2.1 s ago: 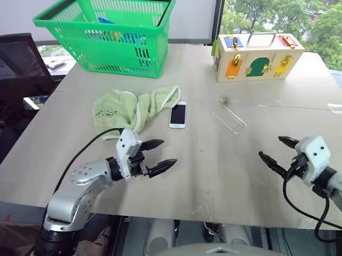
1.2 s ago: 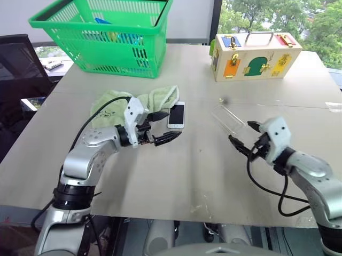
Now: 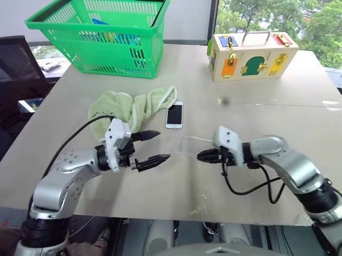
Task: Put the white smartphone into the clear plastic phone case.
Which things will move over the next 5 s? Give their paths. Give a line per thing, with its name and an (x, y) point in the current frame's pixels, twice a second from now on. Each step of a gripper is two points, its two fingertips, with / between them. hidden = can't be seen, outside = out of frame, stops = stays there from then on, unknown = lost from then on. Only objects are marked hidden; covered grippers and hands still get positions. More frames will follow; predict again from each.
clear plastic phone case: (196, 147) (172, 156) (183, 153) (194, 149) (201, 149) (201, 149) (201, 150) (200, 150) (200, 150) (202, 150) (206, 150)
left gripper: (161, 133)/(171, 155) (143, 142)/(153, 164) (145, 140)/(156, 161) (148, 137)/(159, 158) (150, 137)/(161, 158) (149, 136)/(162, 156) (144, 133)/(158, 151) (141, 127)/(156, 143) (166, 111)/(173, 128) (177, 109)/(181, 125) (185, 108)/(188, 121)
right gripper: (198, 154)/(197, 157) (174, 162)/(172, 165) (184, 159)/(183, 162) (195, 156)/(193, 159) (202, 153)/(200, 159) (199, 134)/(195, 155) (187, 111)/(183, 133) (182, 102)/(182, 122) (213, 107)/(203, 127) (225, 116)/(212, 137) (232, 123)/(220, 145)

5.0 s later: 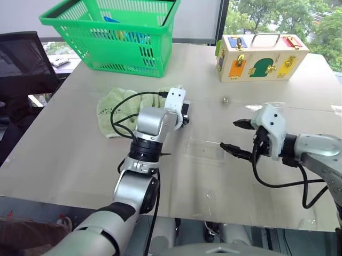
white smartphone: (181, 114) (199, 116) (220, 120) (223, 121) (218, 122) (219, 122) (214, 122) (209, 121) (210, 120) (222, 124) (234, 136)
clear plastic phone case: (206, 150) (207, 150) (208, 150) (207, 150) (201, 150) (201, 150) (198, 149) (195, 149) (195, 149) (200, 151) (202, 152)
left gripper: (185, 108)/(188, 121) (202, 114)/(206, 122) (221, 118)/(226, 126) (217, 113)/(225, 121) (191, 106)/(206, 116) (163, 124)/(169, 147) (157, 130)/(163, 152) (158, 131)/(165, 153) (161, 132)/(168, 153) (163, 131)/(171, 152) (165, 130)/(174, 151)
right gripper: (232, 123)/(220, 145) (238, 124)/(224, 144) (251, 123)/(235, 141) (262, 123)/(242, 135) (252, 117)/(232, 124) (223, 116)/(214, 126) (219, 119)/(209, 125) (215, 123)/(200, 125) (216, 122)/(201, 125) (227, 123)/(214, 131) (238, 128)/(229, 144)

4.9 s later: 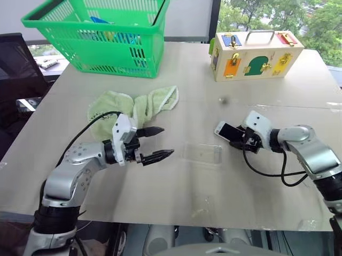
white smartphone: (234, 135) (232, 138) (230, 137) (207, 150) (208, 154) (206, 151) (204, 149) (201, 148) (201, 148) (203, 147) (204, 149)
left gripper: (165, 130)/(174, 150) (164, 133)/(175, 154) (160, 131)/(170, 154) (158, 134)/(165, 158) (159, 137)/(166, 160) (160, 137)/(167, 161) (160, 139)/(168, 162) (161, 141)/(169, 164) (161, 141)/(170, 164) (163, 141)/(169, 161) (170, 143)/(173, 153)
right gripper: (238, 128)/(229, 143) (238, 130)/(227, 147) (236, 130)/(227, 143) (211, 139)/(208, 160) (211, 144)/(208, 164) (210, 142)/(206, 161) (207, 140)/(204, 159) (204, 139)/(201, 157) (204, 138)/(201, 157) (207, 134)/(205, 155) (221, 138)/(221, 147)

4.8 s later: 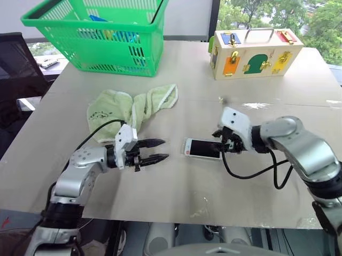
white smartphone: (205, 149) (204, 148) (203, 148) (199, 147) (200, 148) (200, 149) (200, 149) (200, 150) (202, 152) (201, 154) (201, 158)
clear plastic phone case: (201, 149) (200, 149) (201, 149) (199, 148) (200, 149) (200, 149) (200, 150) (200, 151) (202, 153) (201, 154) (201, 158)
left gripper: (166, 141)/(169, 155) (177, 147)/(178, 149) (179, 146)/(180, 148) (178, 145)/(179, 147) (179, 144)/(179, 146) (187, 145)/(187, 147) (194, 147)/(194, 149) (192, 149)/(193, 151) stops
right gripper: (212, 134)/(212, 147) (235, 145)/(235, 147) (227, 148)/(226, 150) (219, 148)/(219, 150) (225, 150)/(225, 152) (221, 149)/(220, 151) (213, 149)/(213, 151) (209, 149)/(209, 151) (210, 151)/(210, 153) (209, 151)/(209, 153) (211, 156)/(211, 158)

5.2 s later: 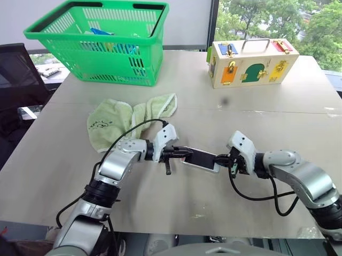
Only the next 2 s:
left gripper: (193, 151)/(193, 153) (193, 153)/(193, 155) (194, 155)/(194, 157) (194, 154)/(195, 157) (192, 143)/(197, 151)
right gripper: (213, 158)/(213, 161) (209, 168)/(209, 170) (212, 165)/(212, 167) (212, 159)/(210, 163) (223, 144)/(215, 156)

